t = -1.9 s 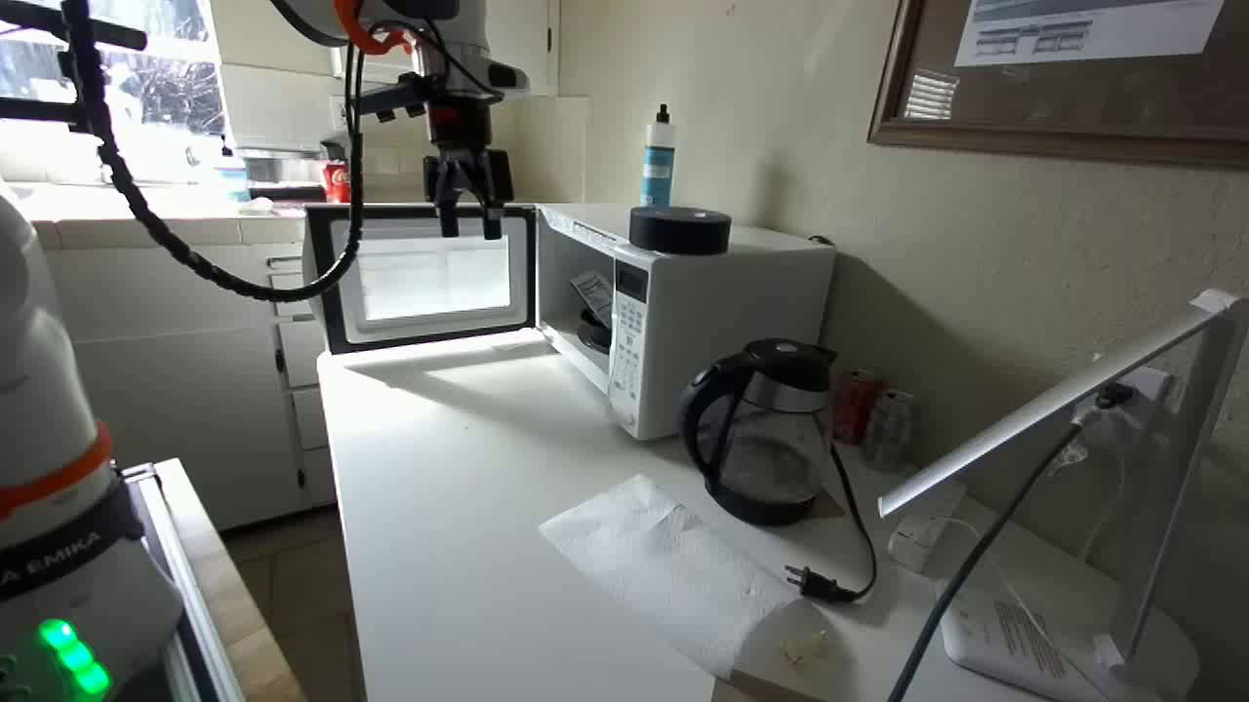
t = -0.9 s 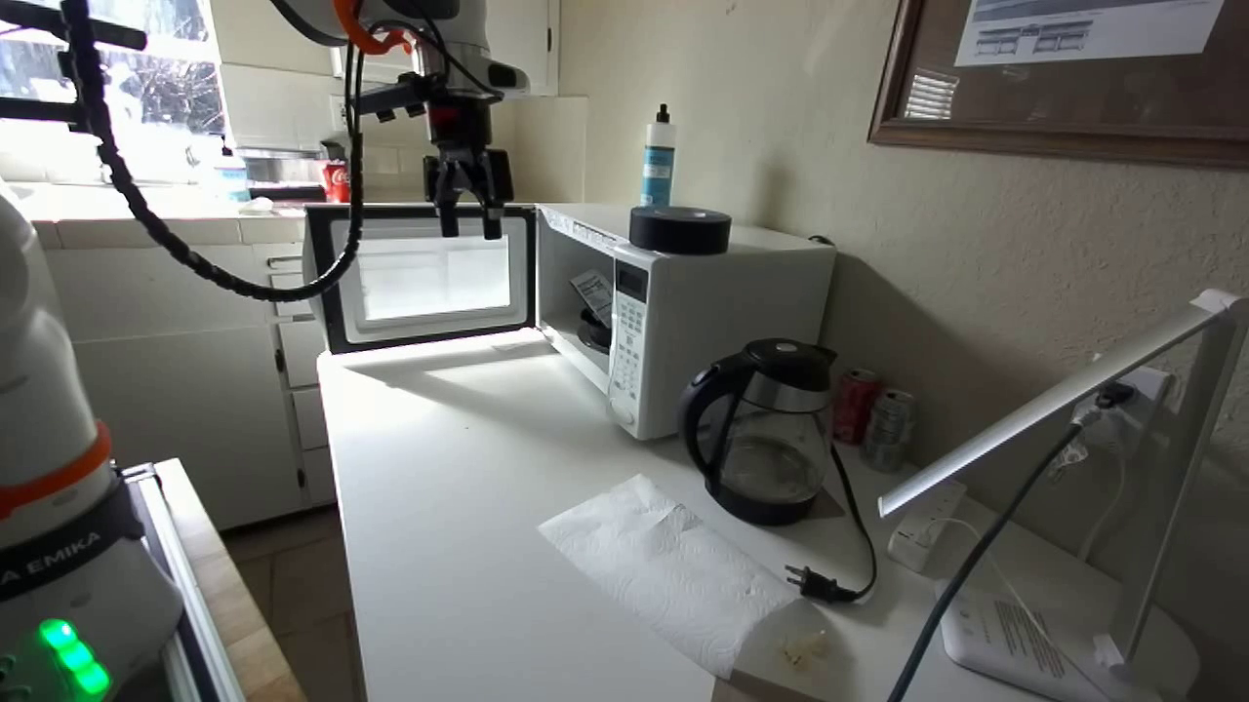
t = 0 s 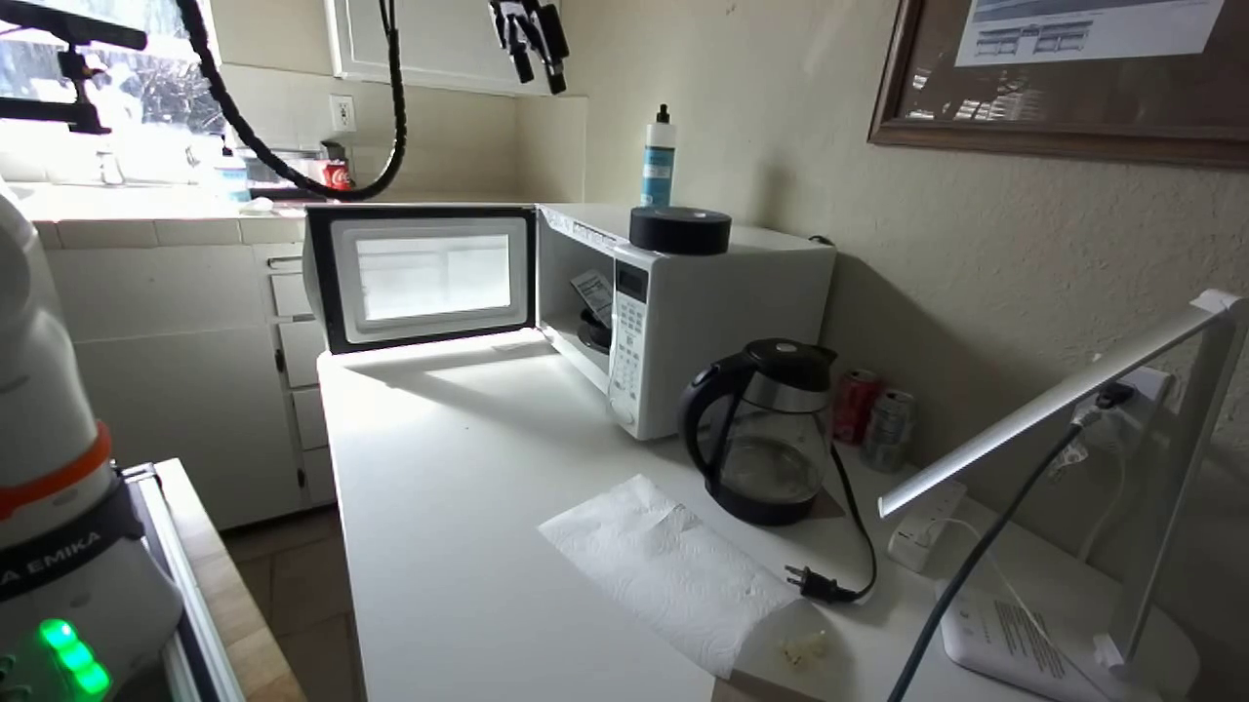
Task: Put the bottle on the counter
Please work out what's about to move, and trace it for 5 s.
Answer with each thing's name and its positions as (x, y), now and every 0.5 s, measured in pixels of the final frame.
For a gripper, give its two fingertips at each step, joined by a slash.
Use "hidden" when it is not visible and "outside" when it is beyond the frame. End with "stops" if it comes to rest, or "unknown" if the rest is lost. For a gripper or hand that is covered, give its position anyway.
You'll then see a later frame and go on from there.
white bottle with blue label: (658, 166) (658, 166) (658, 166) (658, 166) (658, 166) (658, 166) (658, 166) (658, 166) (658, 166) (656, 163) (630, 120)
gripper: (560, 94)/(530, 85) (568, 80)/(539, 69) (589, 68)/(555, 59) (645, 65)/(603, 72) (650, 76)/(610, 81) (656, 101)/(619, 102) (668, 115)/(636, 115) (675, 125)/(645, 124) (675, 131)/(647, 131) (675, 134)/(655, 133) (672, 81)/(649, 81)

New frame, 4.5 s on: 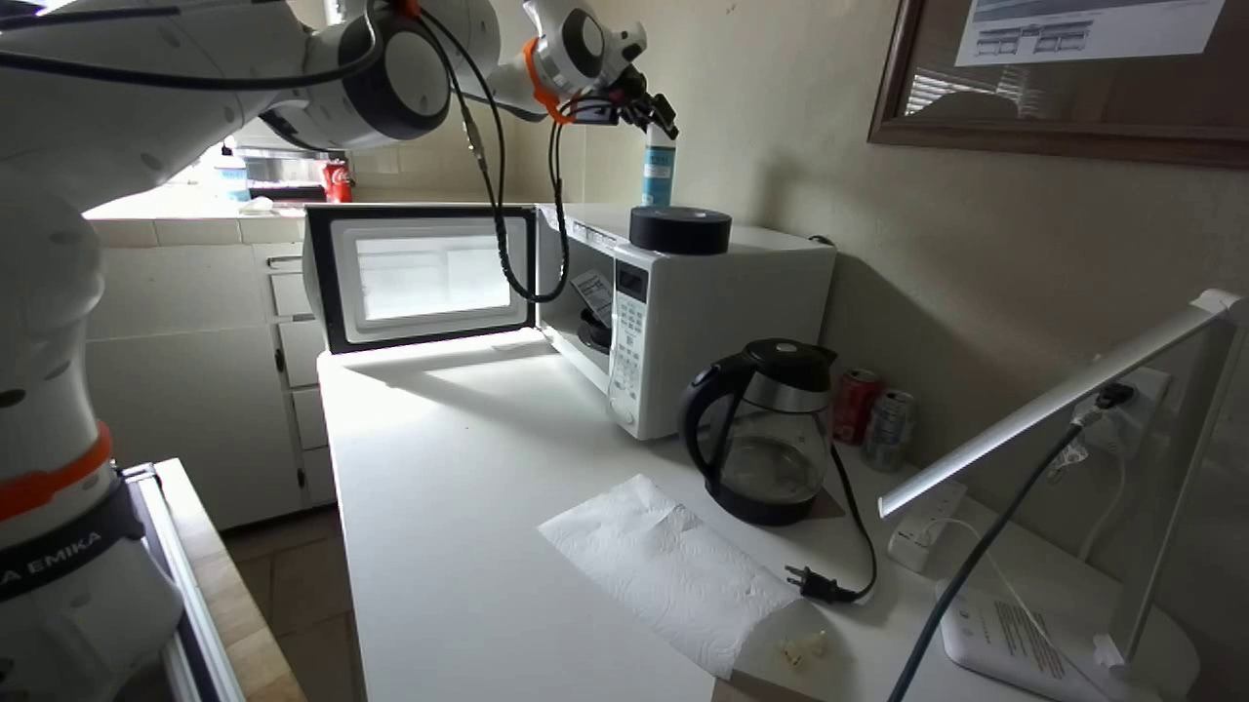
white bottle with blue label: (658, 166) (632, 123) (606, 81) (577, 42) (550, 30) (554, 50) (553, 90) (535, 129) (519, 163) (517, 172) (523, 222)
gripper: (675, 134)/(655, 133) (672, 88)/(650, 88) (645, 18)/(617, 13) (609, 12)/(580, 8) outside (594, 7)/(565, 5) (597, 62)/(568, 62) (580, 93)/(558, 97) (563, 131)/(553, 142) (562, 130)/(552, 140) (559, 171)/(557, 174)

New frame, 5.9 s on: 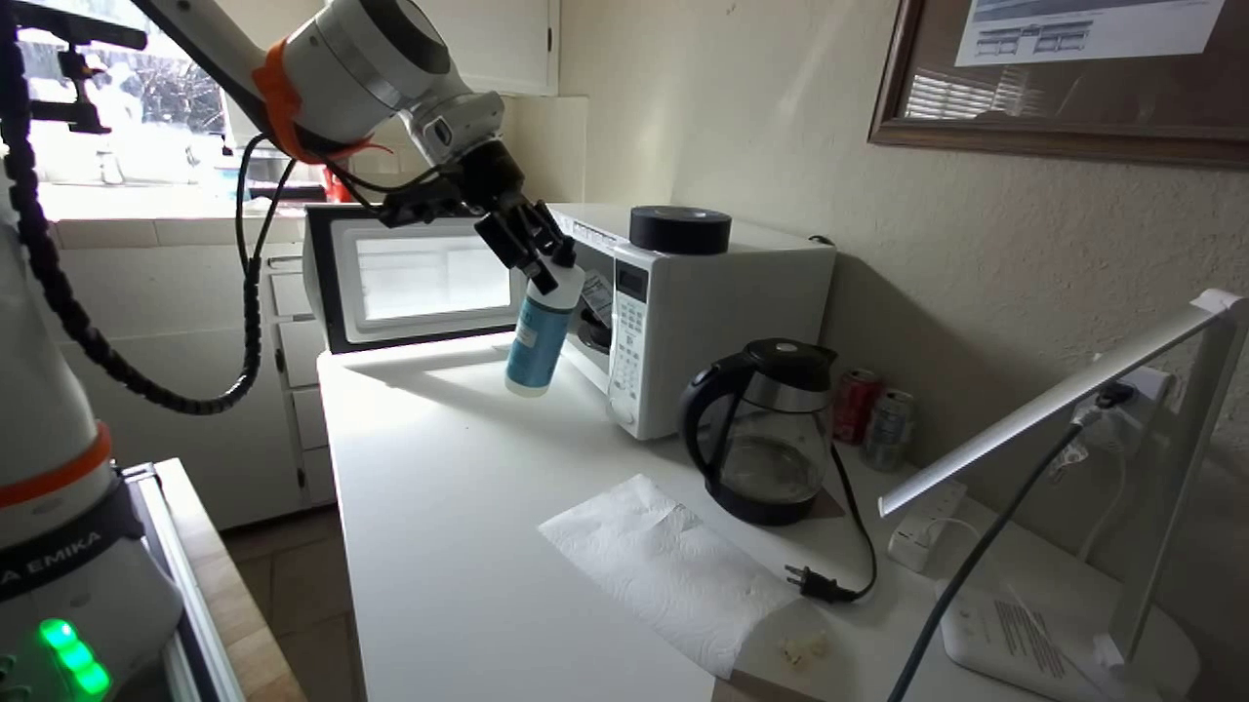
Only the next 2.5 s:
white bottle with blue label: (544, 324) (571, 334) (555, 392) (562, 423) (572, 447) (572, 447)
gripper: (555, 288)/(571, 276) (571, 289)/(595, 278) (541, 340)/(579, 328) (548, 405)/(586, 389) (556, 409)/(603, 388) (561, 362)/(605, 337)

